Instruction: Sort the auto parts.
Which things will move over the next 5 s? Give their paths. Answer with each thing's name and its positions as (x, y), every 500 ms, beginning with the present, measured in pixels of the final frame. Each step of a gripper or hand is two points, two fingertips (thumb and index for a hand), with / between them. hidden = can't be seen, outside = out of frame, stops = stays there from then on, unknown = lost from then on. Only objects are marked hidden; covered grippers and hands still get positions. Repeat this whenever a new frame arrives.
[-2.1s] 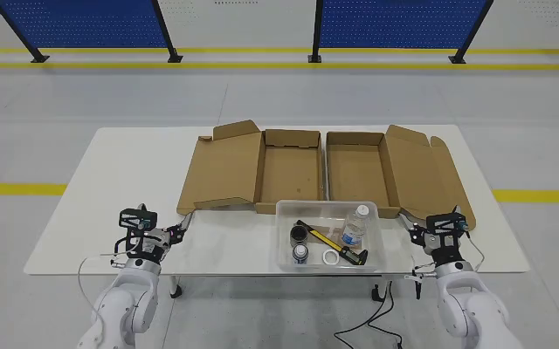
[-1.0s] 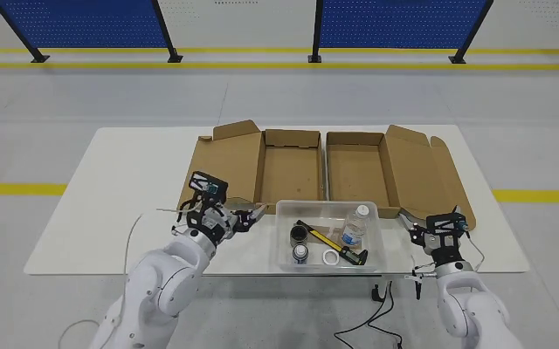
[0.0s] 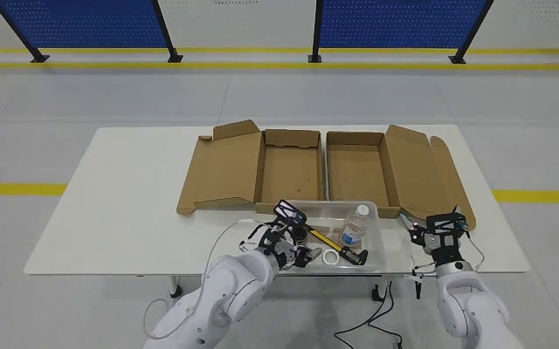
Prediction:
small spray can with white cap: (300, 255) (300, 255) (300, 255) (300, 255) (300, 255) (298, 252) (296, 248) (297, 242) (301, 243) (307, 218) (301, 186)
robot's left gripper: (282, 221)/(323, 251) (283, 228)/(317, 252) (288, 235)/(313, 253) (290, 238)/(310, 253) (291, 239)/(311, 254) (290, 239)/(308, 251) (290, 233)/(308, 246) (290, 225)/(308, 239) (296, 225)/(315, 241) (304, 204)/(323, 218) (297, 170)/(316, 181)

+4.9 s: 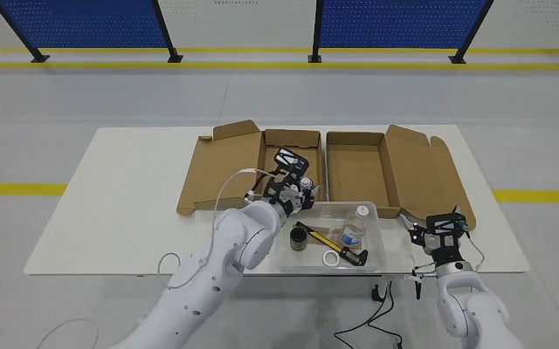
small spray can with white cap: (305, 189) (286, 174) (276, 177) (273, 181) stops
robot's left gripper: (299, 175)/(319, 186) (280, 161)/(298, 169) (269, 165)/(286, 172) (264, 167)/(285, 176) (257, 159)/(297, 175) (233, 154)/(280, 167) (173, 181)/(224, 185) (146, 203)/(197, 205) stops
robot's right gripper: (394, 200)/(450, 193) (394, 200)/(450, 193) (394, 200)/(450, 193) (394, 200)/(450, 193) (394, 200)/(450, 193) (394, 200)/(450, 193) (394, 200)/(450, 193) (394, 200)/(450, 193) (375, 202)/(425, 186) (335, 211)/(377, 187) (341, 197)/(358, 187)

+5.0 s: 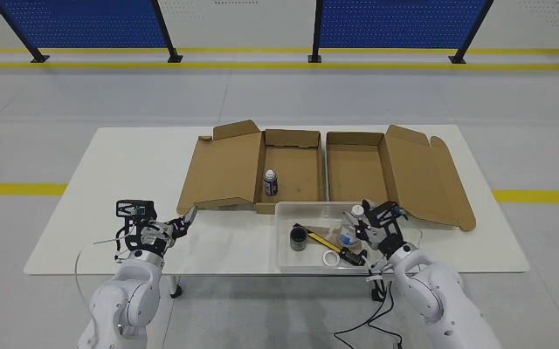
clear plastic bottle with blue label: (351, 227) (350, 225) (346, 218) (342, 207) (340, 191) (331, 171) (323, 163) (321, 164) (313, 167) (295, 175) (292, 179)
robot's right gripper: (341, 197)/(358, 187) (346, 191)/(360, 183) (350, 179)/(360, 174) (340, 185)/(349, 177) (341, 173)/(351, 165) (324, 120)/(335, 114) (321, 121)/(331, 118) (322, 124)/(332, 121) (313, 127)/(323, 124) (288, 139)/(298, 135) (285, 145)/(296, 141)

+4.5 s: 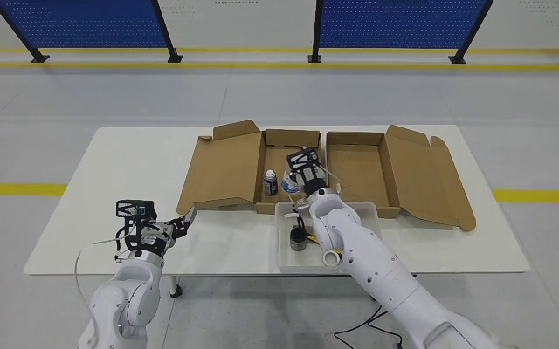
clear plastic bottle with blue label: (295, 175) (292, 179) (289, 183) stops
dark hollow metal cylinder: (299, 238) (299, 238) (299, 238) (299, 238) (299, 238) (299, 238) (299, 238) (299, 238) (299, 236) (302, 228) (302, 201)
robot's right gripper: (288, 139)/(298, 135) (285, 145)/(296, 141) (278, 148)/(299, 140) (268, 143)/(309, 125) (286, 158)/(334, 128) (295, 205)/(333, 169) (294, 221)/(327, 187) (292, 217)/(317, 190) (296, 218)/(305, 205) (300, 208)/(302, 206) (308, 181)/(310, 179)

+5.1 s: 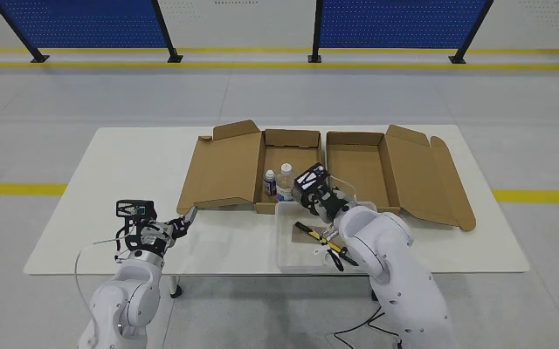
dark hollow metal cylinder: (301, 195) (305, 175) (309, 156) (318, 161) (307, 181) (305, 186) stops
robot's right gripper: (305, 175)/(307, 174) (295, 166)/(297, 165) (316, 139)/(318, 138) (322, 141)/(324, 140) (306, 163)/(308, 162) (304, 170)/(306, 169) (297, 173)/(311, 165) (297, 163)/(315, 153) (296, 179)/(331, 155) (304, 220)/(341, 188) (316, 235)/(340, 208)

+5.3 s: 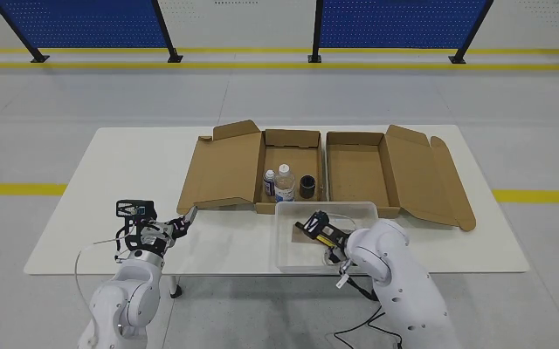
white ring: (331, 258) (330, 258) (328, 258) (324, 257) (321, 256) (320, 257) (319, 257) (318, 249) (319, 229) (316, 203) (304, 192)
robot's right gripper: (322, 239)/(334, 224) (323, 241)/(334, 229) (322, 242)/(331, 231) (317, 240)/(326, 229) (313, 237)/(320, 228) (315, 240)/(321, 232) (315, 241)/(320, 234) (318, 235)/(318, 234) (318, 209)/(319, 209) (314, 180)/(315, 180) (300, 172)/(301, 172)

